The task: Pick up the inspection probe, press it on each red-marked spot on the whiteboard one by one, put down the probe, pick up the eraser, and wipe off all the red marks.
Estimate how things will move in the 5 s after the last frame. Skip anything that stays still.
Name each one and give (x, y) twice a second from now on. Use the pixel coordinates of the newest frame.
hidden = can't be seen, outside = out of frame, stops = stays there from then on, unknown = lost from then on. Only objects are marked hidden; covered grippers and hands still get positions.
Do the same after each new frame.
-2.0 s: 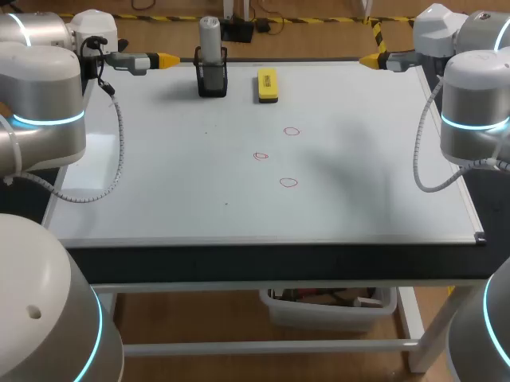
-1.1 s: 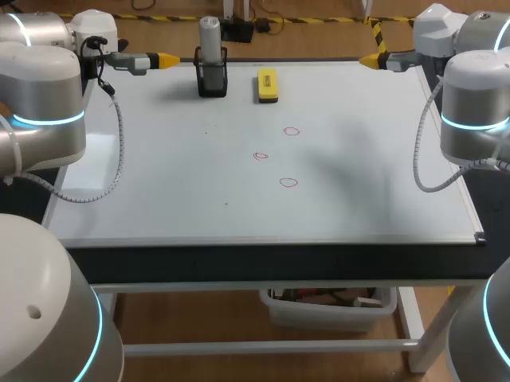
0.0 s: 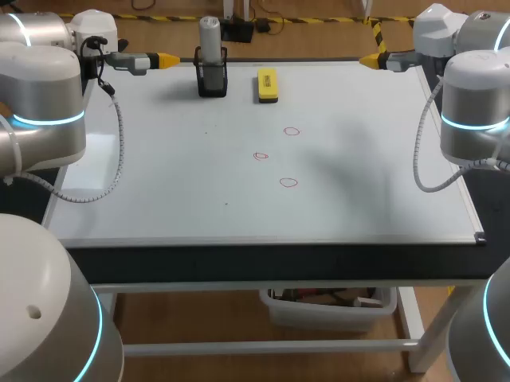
gray inspection probe: (211, 54) (211, 54) (211, 54) (211, 54) (211, 54) (211, 54) (211, 54) (211, 54) (211, 53) (210, 46) (208, 32)
robot's left gripper: (150, 50) (150, 50) (158, 47) (174, 40) (182, 33) (198, 33) (215, 36) (221, 35) (219, 35) (219, 27) (215, 10)

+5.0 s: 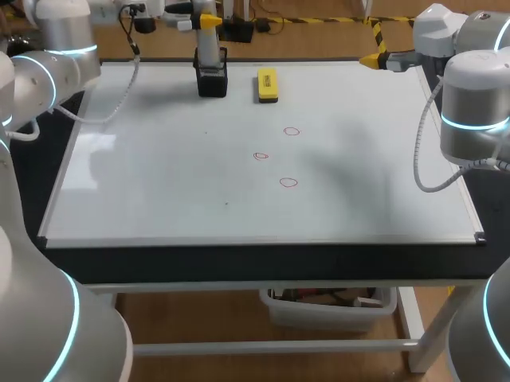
gray inspection probe: (208, 32) (199, 13) (171, 10) (140, 29) (135, 44) stops
robot's left gripper: (215, 10) outside outside (145, 7) (140, 22) stops
robot's right gripper: (386, 43) (386, 43) (386, 43) (386, 43) (386, 43) (382, 49) (368, 43) (341, 35) (330, 36) (328, 35) (309, 40)

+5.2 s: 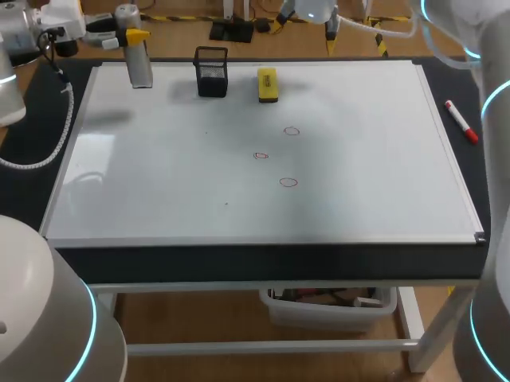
yellow whiteboard eraser: (268, 85) (268, 85) (268, 85) (268, 85) (268, 85) (268, 84) (279, 78) (307, 73) (340, 80) (367, 85) (378, 89)
robot's right gripper: (302, 44) (288, 55) (276, 64) (270, 76) (269, 82) (269, 84) (275, 72) (310, 68) (344, 76) (370, 84) (381, 88)

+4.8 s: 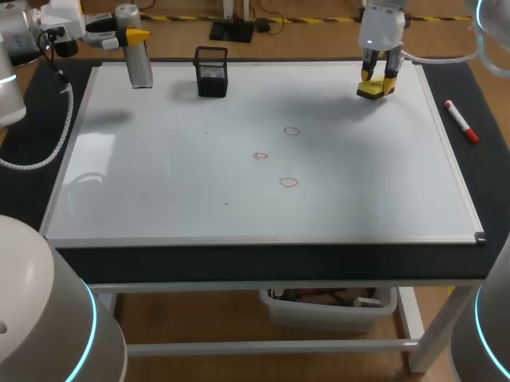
gray inspection probe: (135, 46) (135, 46) (135, 46) (135, 46) (142, 52) (177, 68) (211, 86) (236, 100) (249, 110) (257, 116) (260, 119)
robot's left gripper: (141, 24) (141, 24) (141, 24) (141, 24) (149, 30) (184, 48) (222, 63) (248, 80) (263, 91) (268, 97) (270, 101)

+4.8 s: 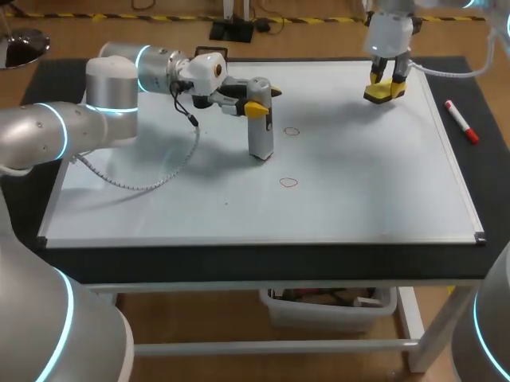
gray inspection probe: (260, 119) (260, 119) (260, 120) (260, 114) (228, 90) (194, 80) (172, 75) (167, 76) (163, 76) stops
yellow whiteboard eraser: (385, 92) (385, 92) (385, 92) (385, 92) (385, 92) (385, 92) (376, 94) (355, 99) (333, 104) (297, 122) (268, 141)
robot's left gripper: (270, 99) (270, 101) (271, 102) (270, 94) (235, 70) (199, 57) (175, 54) (169, 54) stops
robot's right gripper: (386, 89) (386, 89) (386, 89) (386, 89) (386, 89) (386, 89) (386, 89) (380, 87) (342, 99) (298, 121) (269, 138)

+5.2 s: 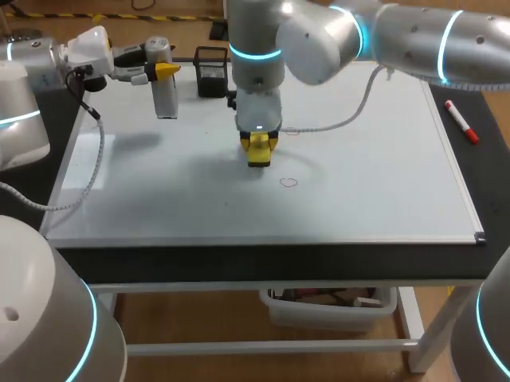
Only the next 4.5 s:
yellow whiteboard eraser: (259, 148) (252, 156) (259, 155) (267, 155) (274, 149) (294, 137) (336, 133) (387, 134) (401, 135) (406, 137)
robot's right gripper: (261, 146) (252, 155) (256, 156) (266, 155) (274, 150) (290, 135) (341, 129) (391, 134) (408, 136) (409, 137)

